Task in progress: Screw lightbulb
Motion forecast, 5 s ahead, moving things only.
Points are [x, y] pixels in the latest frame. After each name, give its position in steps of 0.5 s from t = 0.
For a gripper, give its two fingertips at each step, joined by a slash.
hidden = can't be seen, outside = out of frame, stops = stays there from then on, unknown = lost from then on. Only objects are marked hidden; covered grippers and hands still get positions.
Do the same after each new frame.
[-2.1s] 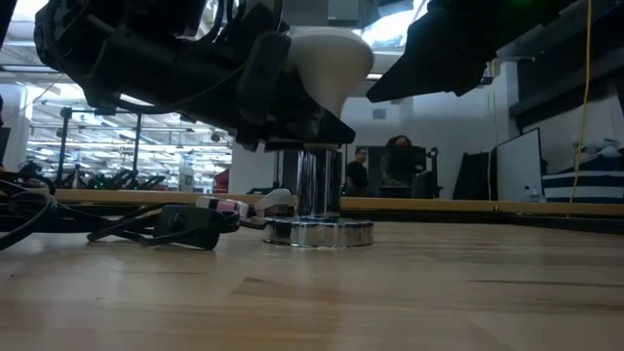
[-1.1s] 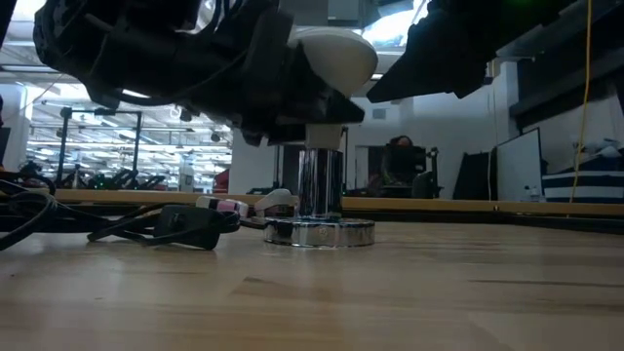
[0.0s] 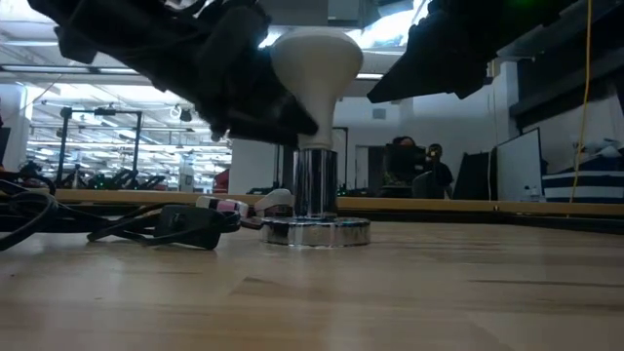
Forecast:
white light bulb: [316, 78] [322, 78] [322, 78] [322, 78] [322, 78] [325, 79] stops
robot's left gripper: [300, 140]/[312, 129] [271, 162]/[276, 153] [213, 105]/[221, 82] [194, 125]/[210, 88] [216, 116]/[228, 80] [252, 109]/[252, 68] [311, 113]/[315, 75] [302, 144]/[308, 112] [304, 147]/[313, 112] [323, 119]/[336, 94] [327, 122]/[341, 101]
robot's right gripper: [372, 81]/[379, 74] [371, 80]/[378, 73] [372, 81]/[379, 74] [371, 92]/[376, 89] [378, 105]/[380, 102] stops

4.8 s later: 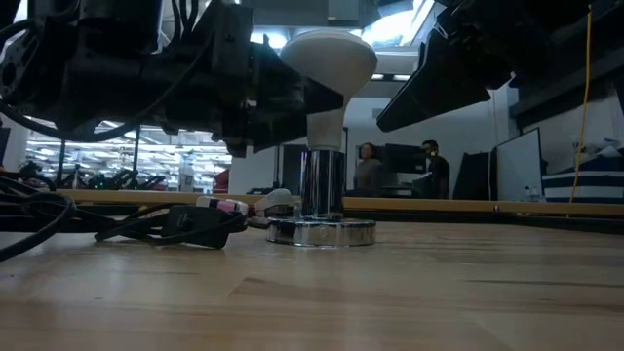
white light bulb: [328, 79] [328, 79] [327, 77] [326, 75] [326, 73] [324, 72] [315, 72] [310, 72] [310, 72] [310, 72] [317, 71]
chrome lamp base: [322, 207] [322, 207] [321, 207] [321, 207] [321, 207] [319, 207] [312, 207] [307, 207] [307, 207] [307, 207] [314, 207]
black power cord: [114, 220] [114, 220] [113, 220] [111, 220] [111, 220] [121, 223] [173, 239] [226, 245] [258, 239] [258, 239] [254, 233]
robot's left gripper: [327, 123]/[341, 101] [328, 128]/[343, 102] [329, 126]/[341, 104] [327, 126]/[335, 112] [326, 125]/[334, 114] [326, 126]/[333, 115] [323, 139]/[330, 130] [321, 146]/[329, 136] [320, 147]/[329, 136] [320, 145]/[329, 136] [325, 144]/[334, 137]
robot's right gripper: [380, 107]/[382, 105] [380, 107]/[382, 105] [379, 106]/[382, 103] [379, 106]/[382, 103] [367, 132]/[368, 130] [363, 208]/[369, 200] [347, 200]/[357, 192] [360, 181]/[367, 173] [368, 171]/[374, 163] stops

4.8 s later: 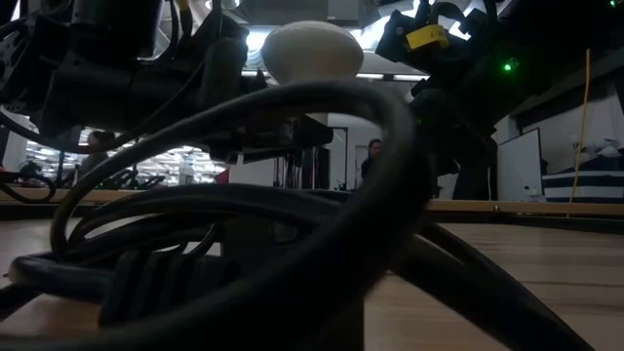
white light bulb: [311, 72] [326, 69] [333, 67] [334, 67] [334, 67] [336, 67] [339, 67] stops
chrome lamp base: [307, 207] [325, 207] [333, 207] [333, 207] [333, 207] [333, 207] hidden hidden hidden hidden hidden
black power cord: [258, 239] [248, 225] [244, 219] [244, 219] [244, 219] [257, 218] [297, 214] stops
robot's left gripper: [321, 144]/[330, 138] [349, 143]/[361, 137] [354, 141]/[366, 136] [354, 141]/[366, 136] [354, 141]/[366, 137] [352, 143]/[368, 135] [350, 142]/[370, 133] [348, 151]/[369, 139] [345, 158]/[366, 147] stops
robot's right gripper: [368, 171]/[374, 163] [368, 171]/[374, 164] [368, 173]/[374, 165] [381, 195]/[382, 189] [379, 193]/[381, 186] [380, 193]/[381, 187] [380, 193]/[381, 187] [380, 193]/[381, 187] [380, 193]/[381, 187] [380, 193]/[381, 187] [396, 207]/[394, 201]

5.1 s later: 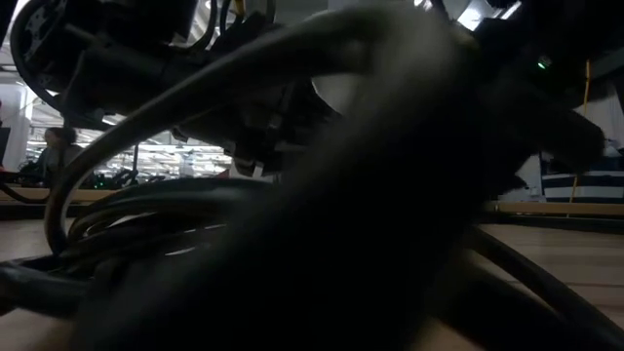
black power cord: [297, 214] [297, 214] [297, 214] [297, 214] [297, 214] [297, 214] [297, 214] [313, 220] [327, 224] stops
robot's left gripper: [345, 160]/[367, 144] [346, 154]/[368, 135] [338, 132]/[358, 111] [333, 129]/[352, 105] [333, 132]/[353, 105] [333, 134]/[354, 105] [334, 130]/[355, 101] [338, 124]/[352, 104] stops
robot's right gripper: [407, 215]/[403, 208] [446, 219]/[437, 211] [484, 108]/[473, 107] [479, 63]/[472, 63] [499, 39]/[500, 43] [463, 142]/[467, 145] [422, 165]/[426, 167] [423, 173]/[426, 174] [419, 166]/[421, 169] [379, 150]/[379, 151] [390, 207]/[392, 197]

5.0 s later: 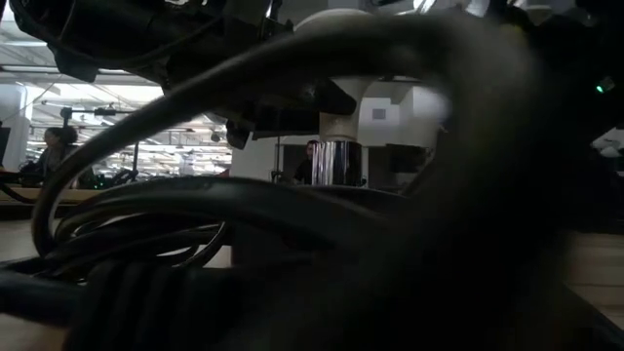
black power cord: [327, 224] [351, 232] [371, 242] [383, 244] [417, 254] [456, 266] [492, 278] [490, 277] [487, 275] [487, 275] [496, 274]
robot's right gripper: [390, 207]/[392, 197] [367, 206]/[375, 197] [376, 202]/[382, 192] [384, 159]/[388, 155] [393, 213]/[397, 202] [369, 210]/[377, 200] [376, 205]/[384, 193] [372, 106]/[379, 111] [375, 165]/[383, 179] [354, 178]/[368, 189] [370, 189]/[384, 196]

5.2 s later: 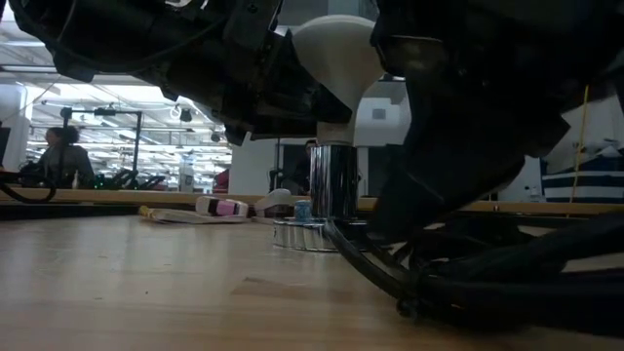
black power cord: [502, 273] [515, 260] [524, 249] [496, 231] [415, 221] [405, 219] [404, 219] [394, 218] stops
robot's right gripper: [373, 203]/[387, 210] [403, 226]/[415, 228] [434, 232]/[443, 225] [418, 199]/[424, 185] [402, 174]/[406, 158] [396, 145]/[399, 135] [395, 213]/[398, 198] [380, 209]/[387, 195] [403, 218]/[404, 203] [358, 157]/[365, 154] [360, 210]/[370, 202]

